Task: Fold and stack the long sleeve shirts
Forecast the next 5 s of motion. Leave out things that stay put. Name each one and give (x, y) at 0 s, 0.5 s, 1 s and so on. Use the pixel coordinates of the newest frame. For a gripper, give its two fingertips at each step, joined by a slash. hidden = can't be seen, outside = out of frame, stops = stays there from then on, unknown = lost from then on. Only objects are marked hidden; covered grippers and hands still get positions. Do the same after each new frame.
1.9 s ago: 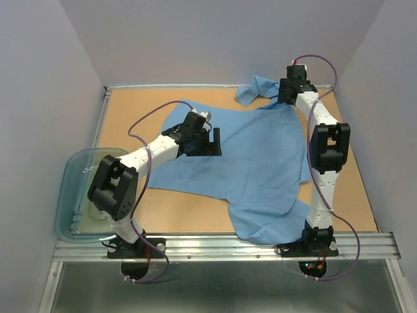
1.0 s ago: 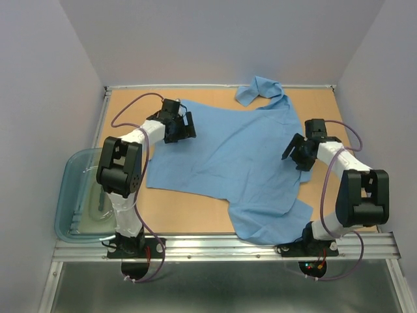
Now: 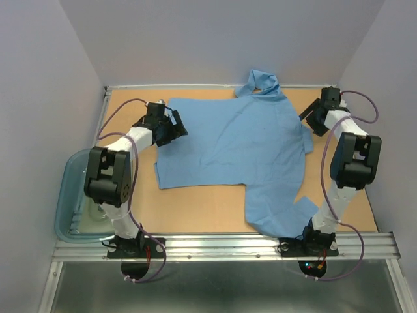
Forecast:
blue long sleeve shirt: (245, 152) (245, 152) (245, 152) (245, 152) (245, 152) (245, 152) (245, 151) (246, 142) stops
robot's left gripper: (170, 140)/(187, 133) (160, 167)/(175, 156) (156, 185)/(168, 172) (161, 190)/(171, 179) (168, 184)/(168, 184) (167, 183)/(168, 183) (164, 177)/(165, 176) (165, 163)/(165, 163) (165, 156)/(167, 154) (163, 150)/(174, 143) (160, 139)/(174, 129)
robot's right gripper: (304, 121)/(316, 132) (300, 134)/(314, 149) (295, 163)/(311, 177) (294, 166)/(311, 181) (293, 173)/(306, 186) (293, 185)/(297, 189) (296, 184)/(296, 184) (302, 155)/(302, 155) (300, 151)/(300, 151) (296, 144)/(303, 150) (284, 127)/(299, 136)

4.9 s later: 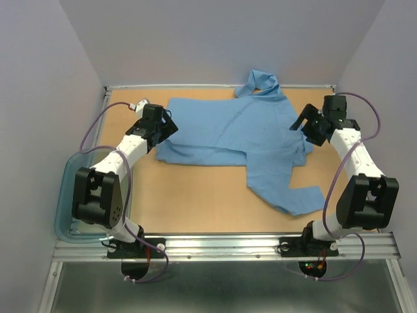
blue long sleeve shirt: (247, 140) (247, 140) (247, 140) (247, 140) (247, 140) (247, 140) (247, 140) (247, 140) (247, 140) (244, 136) (241, 130)
robot's left gripper: (159, 139)/(174, 129) (165, 145)/(177, 137) (159, 154)/(171, 144) (155, 158)/(167, 148) (168, 147)/(186, 139) (182, 159)/(202, 157) (182, 157)/(202, 154) (184, 156)/(204, 154) (183, 156)/(203, 154) (182, 156)/(202, 152) (180, 148)/(200, 143)
robot's right gripper: (290, 129)/(305, 139) (250, 134)/(264, 141) (254, 143)/(267, 149) (267, 140)/(282, 147) (282, 152)/(300, 160) (262, 189)/(281, 191) (292, 180)/(312, 193) (305, 192)/(318, 208) (306, 194)/(308, 196) (310, 163)/(310, 163) (304, 84)/(304, 84)

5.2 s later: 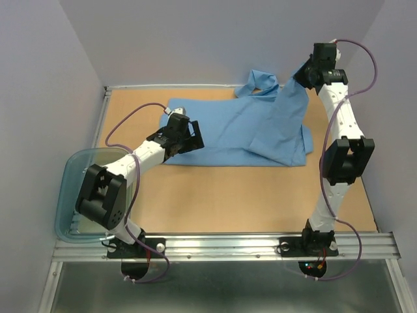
robot's left gripper: (183, 148)/(202, 144) (183, 156)/(201, 151) (183, 155)/(201, 150) (180, 151)/(198, 145) (179, 150)/(197, 143) (185, 143)/(203, 135) (177, 156)/(195, 149) (176, 157)/(195, 149) (177, 156)/(195, 148) (169, 152)/(187, 142) (169, 152)/(186, 141)
robot's right gripper: (298, 78)/(298, 78) (287, 57)/(287, 57) (267, 79)/(267, 79) (243, 109)/(245, 109) (220, 126)/(242, 128) (237, 126)/(252, 124) (220, 131)/(228, 127) (217, 130)/(218, 129) (227, 98)/(227, 98) (202, 140)/(202, 139) (201, 142)/(218, 134)

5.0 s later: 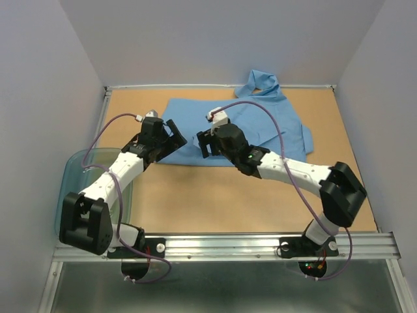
robot's left gripper: (169, 152)/(186, 141) (187, 141)/(202, 132) (199, 138)/(199, 138) (200, 121)/(200, 121) (197, 127)/(197, 127) (195, 129)/(195, 129) (186, 139)/(186, 139) (186, 121)/(186, 121) (165, 138)/(173, 134) (181, 124)/(196, 118) (180, 144)/(191, 138)
robot's right gripper: (201, 142)/(218, 133) (245, 141)/(266, 142) (260, 141)/(280, 147) (266, 151)/(280, 160) (266, 151)/(280, 160) (267, 147)/(280, 155) (266, 147)/(279, 155) (266, 145)/(280, 153) (265, 146)/(280, 153) (259, 127)/(273, 134) (251, 122)/(259, 130)

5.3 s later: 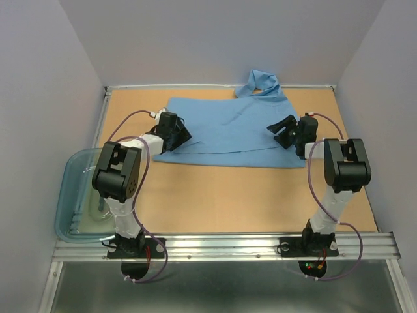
blue long sleeve shirt: (236, 130) (237, 131) (239, 132) (240, 133) (240, 138) (239, 140) (239, 140) (238, 142) (237, 146) (235, 160) (235, 169)
robot's left gripper: (179, 144)/(190, 137) (173, 152)/(185, 143) (170, 145)/(186, 137) (169, 157)/(184, 149) (165, 178)/(179, 169) (187, 137)/(202, 130) (189, 149)/(203, 142) (187, 154)/(200, 146) (186, 160)/(199, 153) (181, 175)/(195, 167) (170, 153)/(187, 145)
robot's right gripper: (269, 128)/(276, 137) (283, 122)/(291, 132) (286, 135)/(295, 145) (289, 157)/(296, 166) (296, 163)/(306, 174) (253, 132)/(263, 139) (236, 128)/(243, 136) (278, 137)/(286, 146) (270, 155)/(282, 160) (278, 175)/(291, 183) (284, 156)/(298, 165)

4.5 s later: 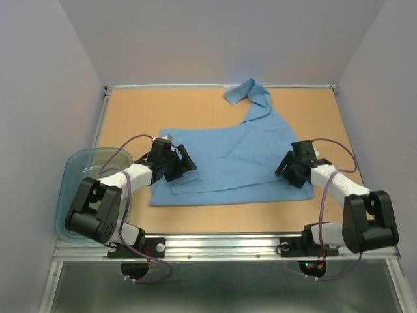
blue long sleeve shirt: (235, 160) (235, 169) (235, 169) (235, 169) (235, 169) (234, 169) (233, 167) (233, 166) (233, 160) (232, 154) (232, 155)
robot's left gripper: (181, 175)/(195, 167) (170, 153)/(187, 145) (168, 131)/(181, 123) (164, 133)/(175, 125) (163, 139)/(172, 132) (163, 138)/(168, 135) (165, 137)/(166, 137) (164, 136)/(164, 136) (163, 127)/(163, 127) (161, 120)/(161, 120) (159, 128)/(159, 128)
robot's right gripper: (278, 175)/(291, 183) (284, 156)/(298, 165) (291, 125)/(304, 130) (285, 126)/(298, 129) (286, 125)/(298, 128) (284, 127)/(296, 130) (280, 130)/(286, 131) (284, 128)/(284, 128) (288, 120)/(288, 120) (291, 115)/(291, 115) (292, 120)/(292, 120)

